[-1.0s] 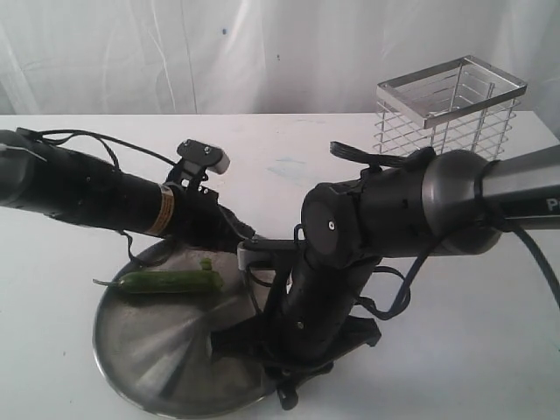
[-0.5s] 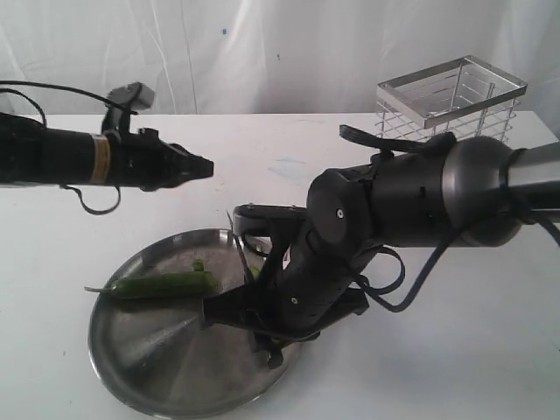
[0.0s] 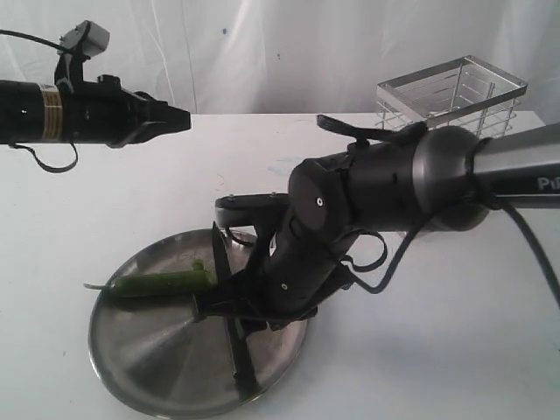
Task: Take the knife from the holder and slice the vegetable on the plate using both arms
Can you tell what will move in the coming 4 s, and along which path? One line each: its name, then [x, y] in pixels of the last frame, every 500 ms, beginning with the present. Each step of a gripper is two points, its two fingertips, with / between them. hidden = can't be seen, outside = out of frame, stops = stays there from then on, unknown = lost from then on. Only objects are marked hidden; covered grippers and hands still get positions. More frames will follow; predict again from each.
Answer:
robot's left gripper: [191, 121]/[192, 120] outside outside outside outside outside outside outside outside
robot's right gripper: [236, 331]/[267, 324] [424, 207]/[424, 207] outside outside outside outside stops

